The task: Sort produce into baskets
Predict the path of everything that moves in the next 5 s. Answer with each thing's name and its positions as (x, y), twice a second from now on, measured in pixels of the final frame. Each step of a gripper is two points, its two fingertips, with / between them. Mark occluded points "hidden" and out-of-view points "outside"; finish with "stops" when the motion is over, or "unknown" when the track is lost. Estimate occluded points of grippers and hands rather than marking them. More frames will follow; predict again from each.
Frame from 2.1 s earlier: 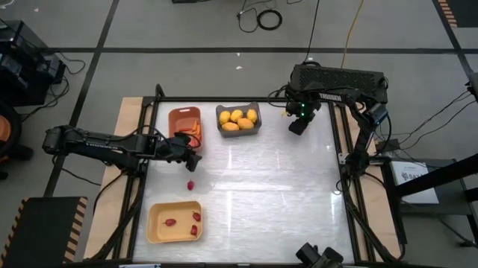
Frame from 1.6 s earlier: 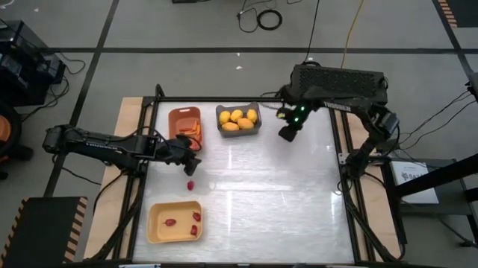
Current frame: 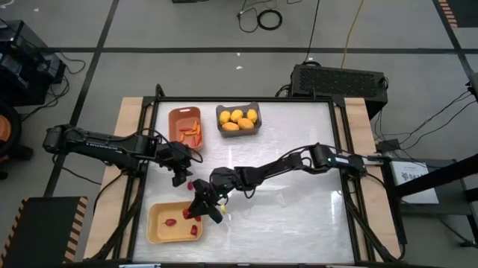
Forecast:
red chili pepper: (187, 214) (186, 222) (185, 223) (183, 223) (183, 223) (183, 223) (183, 223) (184, 223) (180, 224) (174, 227) (173, 228)
red chili pepper: (190, 185) (190, 185) hidden hidden hidden hidden hidden (187, 217) (190, 218) (193, 219) (194, 220)
robot's left gripper: (191, 166)/(192, 174) (190, 166)/(193, 174) (188, 172)/(193, 177) (186, 180)/(193, 183) (188, 183)/(196, 187) (190, 184)/(195, 186) (202, 189)/(204, 191) (189, 219)/(189, 222) (185, 216)/(186, 220) (196, 204)/(195, 213) (221, 173)/(220, 181)
robot's right gripper: (187, 216)/(186, 214) (191, 216)/(188, 209) (209, 214)/(206, 212) (227, 196)/(225, 191) (235, 190)/(232, 185) (238, 190)/(235, 184) (238, 189)/(235, 183) (235, 189)/(232, 183) (234, 189)/(231, 183) (227, 187)/(224, 181) (234, 172)/(232, 167)

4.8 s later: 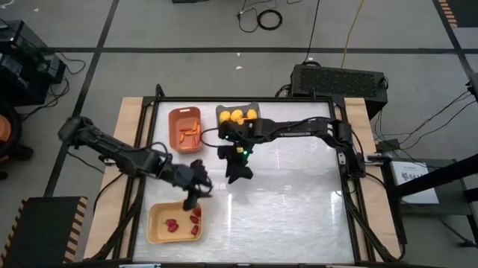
robot's left gripper: (212, 189)/(211, 197) (224, 155)/(223, 161) (204, 140)/(203, 144) (192, 143)/(192, 145) (193, 147)/(193, 147) (193, 146)/(193, 147) (193, 147)/(193, 148) (193, 148)/(193, 149) (190, 147)/(190, 147) stops
robot's right gripper: (229, 184)/(227, 179) (245, 157)/(244, 156) (262, 143)/(262, 143) (275, 148)/(275, 148) (280, 153)/(280, 153) (288, 152)/(288, 152) (296, 148)/(296, 148) stops

